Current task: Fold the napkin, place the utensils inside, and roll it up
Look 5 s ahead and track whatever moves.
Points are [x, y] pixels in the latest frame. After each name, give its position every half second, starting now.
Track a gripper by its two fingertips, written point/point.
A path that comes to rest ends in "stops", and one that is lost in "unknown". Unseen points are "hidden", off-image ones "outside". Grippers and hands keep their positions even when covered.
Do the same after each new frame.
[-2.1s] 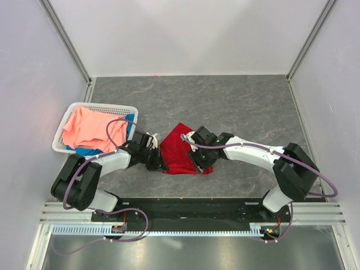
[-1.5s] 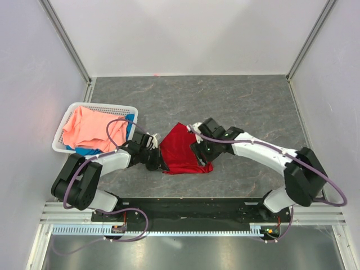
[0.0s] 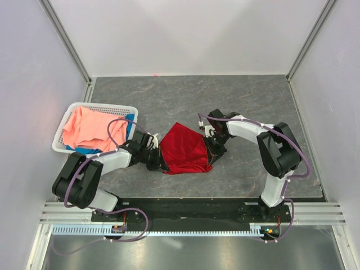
red cloth napkin: [184, 152] [188, 156] [189, 157] [190, 157] [189, 152] stops
robot's left gripper: [169, 170]/[169, 170] [171, 172]/[171, 172] [172, 173]/[172, 173] [172, 169]/[172, 169] [169, 165]/[169, 165] [167, 166]/[167, 166] [168, 166]/[168, 166] [168, 166]/[168, 166] [166, 162]/[168, 161] [159, 152]/[166, 151] [159, 147]/[166, 146]
robot's right gripper: [209, 164]/[209, 164] [212, 172]/[212, 172] [209, 169]/[218, 169] [200, 169]/[209, 158] [198, 183]/[199, 168] [201, 187]/[200, 175] [204, 181]/[202, 173] [204, 176]/[203, 174] [202, 178]/[202, 177] [201, 178]/[201, 177] [195, 179]/[195, 178]

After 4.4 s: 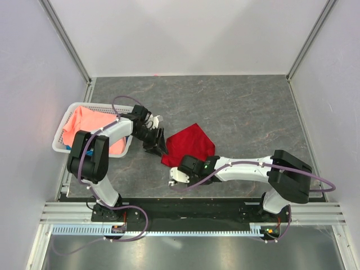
red cloth napkin: [189, 150] [188, 150] [186, 152] [185, 154] [187, 157] stops
robot's left gripper: [162, 155]/[168, 154] [158, 148]/[166, 146] [159, 147]/[166, 145] [157, 147]/[165, 144] [157, 146]/[166, 142] [163, 144]/[171, 141] [165, 146]/[171, 144] [168, 148]/[168, 148] [167, 150]/[167, 150] [165, 154]/[165, 154] [165, 154]/[165, 154]
robot's right gripper: [201, 178]/[201, 177] [197, 178]/[197, 178] [191, 179]/[192, 178] [189, 179]/[189, 178] [189, 179]/[189, 179] [189, 178]/[189, 178] [190, 178]/[190, 178] [192, 177]/[193, 176] [193, 162]/[201, 156] [177, 175]/[182, 162] [177, 174]/[180, 163]

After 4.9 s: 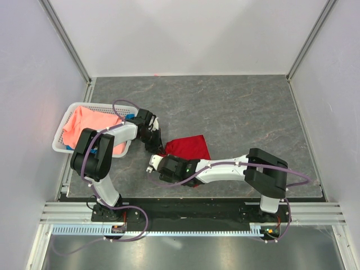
robot's left gripper: [165, 154]/[165, 154] [165, 154]/[165, 154] [159, 148]/[168, 146] [153, 147]/[163, 145] [155, 157]/[163, 155] [160, 160]/[164, 160] [166, 166]/[166, 166] [168, 162]/[168, 162] stops
robot's right gripper: [177, 174]/[180, 163] [175, 172]/[178, 165] [174, 170]/[175, 168] [177, 175]/[178, 174] [183, 175]/[183, 175] [183, 175]/[184, 175] [183, 175]/[184, 174] [182, 168]/[188, 159] [181, 181]/[186, 168] [181, 177]/[186, 164] [181, 175]/[184, 164]

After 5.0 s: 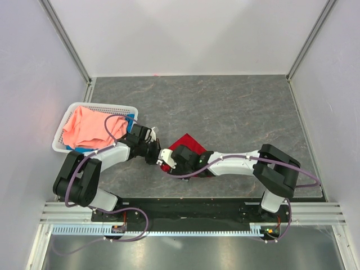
red cloth napkin: [187, 159] [186, 158] [185, 158] [182, 156] [181, 156] [181, 156] [182, 157] [184, 160] [187, 167] stops
robot's left gripper: [168, 163]/[168, 163] [168, 164]/[168, 164] [165, 161]/[165, 161] [163, 162]/[163, 162] [162, 162]/[162, 162] [162, 162]/[162, 162] [160, 162]/[163, 161] [151, 159]/[163, 156] [155, 167]/[166, 164] [162, 168]/[167, 166] [166, 169]/[166, 169]
robot's right gripper: [181, 175]/[184, 164] [181, 176]/[184, 163] [183, 175]/[185, 161] [179, 174]/[181, 160] [178, 173]/[179, 158] [176, 172]/[178, 155] [176, 170]/[177, 162] [178, 173]/[179, 169] [180, 176]/[183, 174] [180, 176]/[183, 174] [178, 172]/[184, 170]

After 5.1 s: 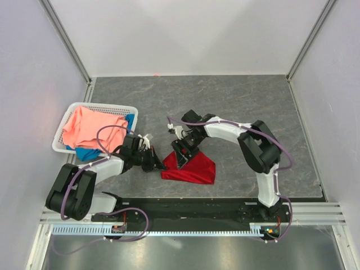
robot's left gripper: [166, 168]/[166, 168] [166, 168]/[166, 168] [166, 168]/[166, 168] [161, 165]/[169, 161] [154, 164]/[164, 161] [159, 165]/[167, 164] [164, 169]/[170, 169] [169, 169]/[169, 169] [168, 168]/[168, 168] [167, 170]/[167, 170] [164, 171]/[170, 169]
robot's right gripper: [179, 168]/[185, 163] [181, 186]/[186, 171] [183, 180]/[186, 170] [182, 178]/[183, 175] [182, 181]/[183, 180] [183, 181]/[184, 181] [184, 180]/[184, 180] [182, 176]/[185, 175] [175, 185]/[181, 171] [182, 185]/[187, 172] [183, 180]/[185, 177]

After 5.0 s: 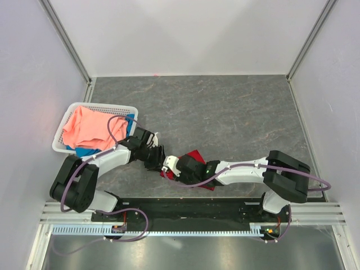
robot's left gripper: [163, 171]/[170, 169] [157, 163]/[166, 162] [162, 161]/[170, 161] [169, 163]/[170, 163] [173, 164]/[173, 164] [174, 163]/[174, 163] [173, 166]/[173, 166] [169, 165]/[174, 164] [161, 161]/[170, 160] [162, 163]/[169, 163] [166, 162]/[171, 162]
robot's right gripper: [183, 180]/[185, 177] [183, 181]/[184, 179] [184, 178]/[185, 178] [186, 177]/[186, 177] [186, 173]/[189, 169] [180, 172]/[186, 160] [187, 177]/[191, 167] [186, 176]/[189, 171] [186, 176]/[188, 173] [184, 173]/[186, 172] [185, 172]/[186, 172]

